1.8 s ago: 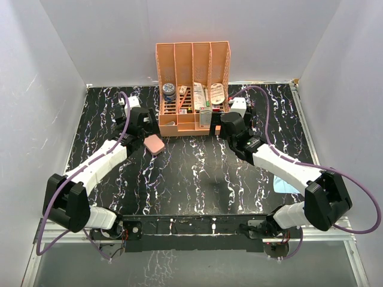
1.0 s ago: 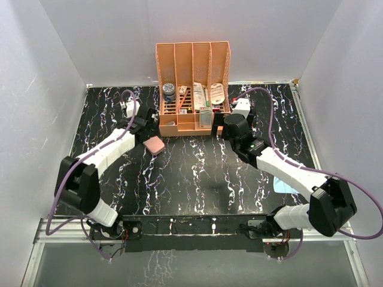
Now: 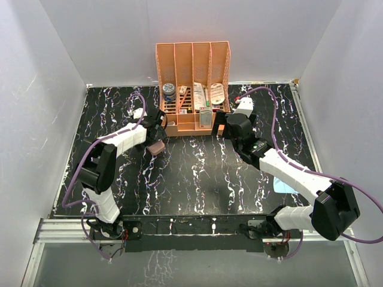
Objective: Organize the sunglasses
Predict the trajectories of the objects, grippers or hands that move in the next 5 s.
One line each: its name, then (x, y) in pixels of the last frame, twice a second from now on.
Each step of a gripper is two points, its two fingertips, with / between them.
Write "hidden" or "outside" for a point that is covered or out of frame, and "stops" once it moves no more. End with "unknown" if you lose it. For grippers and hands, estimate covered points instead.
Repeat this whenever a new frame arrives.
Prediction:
pink glasses case: (150, 138) (150, 139) (153, 143) (158, 148) (174, 159) (189, 169) (202, 178) (201, 175) stops
robot's left gripper: (141, 148)/(158, 138) (144, 150)/(158, 142) (141, 153)/(154, 147) (153, 157)/(168, 156) (177, 175)/(190, 182) (192, 176)/(204, 185) (190, 176)/(202, 186) (186, 170)/(202, 183) (170, 149)/(192, 157) (153, 152)/(176, 156) (133, 153)/(156, 149)
robot's right gripper: (215, 123)/(238, 125) (215, 123)/(238, 125) (215, 123)/(237, 125) (217, 122)/(240, 125) (227, 120)/(249, 125) (234, 121)/(257, 126) (235, 121)/(257, 127) (234, 122)/(257, 128) (225, 138)/(233, 139) (208, 165)/(209, 165) (201, 186)/(202, 186)

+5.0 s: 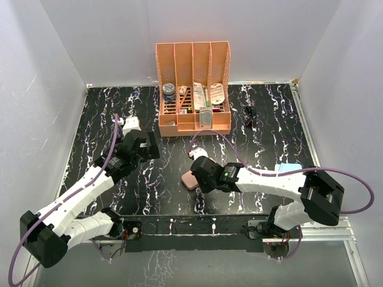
pink glasses case: (200, 174) (201, 174) hidden (208, 170) (210, 168) stops
robot's left gripper: (133, 153)/(155, 149) (130, 154)/(152, 149) (129, 156)/(151, 151) (128, 157)/(150, 152) (128, 158)/(151, 152) (131, 160)/(153, 154) (135, 165)/(155, 157) (137, 169)/(157, 161) stops
robot's right gripper: (201, 186)/(202, 186) (194, 190)/(194, 190) (181, 181)/(182, 180) (190, 162)/(191, 162) (195, 157)/(196, 156) (186, 152)/(195, 149) (193, 160)/(209, 154) (196, 160)/(215, 154) (200, 166)/(219, 161) (201, 171)/(220, 166) (202, 172)/(219, 167)

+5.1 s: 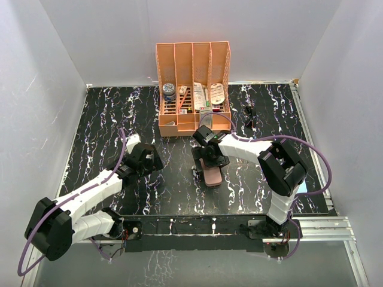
pink glasses case: (210, 168) (211, 168) (211, 168) (209, 169) (204, 161) (200, 155) (197, 150) (198, 148) (195, 143) (193, 142) (188, 146)
robot's left gripper: (140, 170)/(159, 163) (140, 171)/(159, 164) (140, 171)/(160, 164) (140, 171)/(160, 164) (145, 163)/(164, 156) (157, 145)/(174, 145) (175, 143)/(185, 152) (180, 139)/(185, 149) (182, 140)/(183, 148) (182, 139)/(182, 148) (183, 134)/(183, 144)
robot's right gripper: (202, 172)/(219, 167) (204, 172)/(218, 168) (204, 172)/(218, 168) (202, 172)/(216, 168) (188, 151)/(201, 145) (188, 158)/(194, 150) (193, 155)/(197, 147) (195, 153)/(199, 145) (191, 148)/(196, 141) (188, 146)/(193, 141) (182, 151)/(186, 146)

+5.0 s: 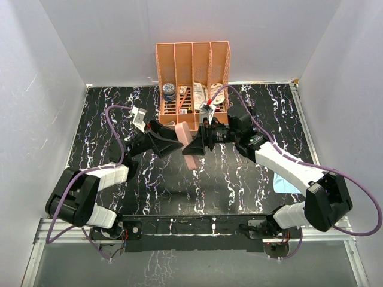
robot's right gripper: (182, 151)/(186, 145) (179, 150)/(183, 144) (182, 152)/(185, 145) (183, 158)/(186, 150) (183, 156)/(185, 148) (181, 154)/(183, 145) (180, 153)/(183, 144) (180, 153)/(182, 144) (180, 152)/(182, 143) (183, 148)/(182, 141) (191, 141)/(187, 135)

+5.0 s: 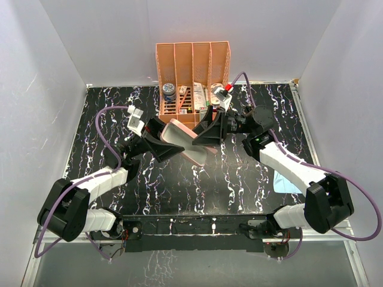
pink glasses case: (188, 142) (188, 144) (187, 141) (187, 148) (188, 160) (188, 169) stops
robot's left gripper: (187, 135)/(185, 148) (188, 140)/(185, 153) (189, 147)/(186, 159) (157, 131)/(165, 134) (150, 130)/(160, 131) (151, 131)/(160, 131) (151, 131)/(161, 131) (152, 131)/(161, 132) (152, 134)/(162, 134) (152, 136)/(163, 136) (152, 138)/(163, 137)
robot's right gripper: (191, 141)/(187, 135) (192, 141)/(188, 136) (192, 138)/(188, 131) (191, 140)/(193, 133) (185, 156)/(190, 153) (182, 165)/(188, 163) (180, 165)/(188, 162) (180, 164)/(189, 159) (186, 150)/(201, 144) (196, 164)/(204, 161) (202, 177)/(203, 176)

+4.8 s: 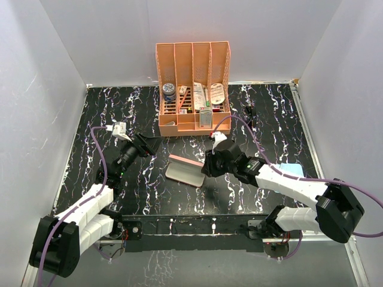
pink glasses case: (186, 171) (186, 171) (186, 171) (185, 173) (182, 177) (181, 178) (184, 175) (185, 173) (185, 173) (185, 173) (186, 168)
robot's right gripper: (202, 170)/(204, 169) (201, 180)/(202, 180) (203, 182)/(205, 181) (202, 182)/(205, 182) (201, 180)/(201, 180) (202, 174)/(203, 174) (209, 165)/(210, 165) (203, 166)/(207, 166) stops

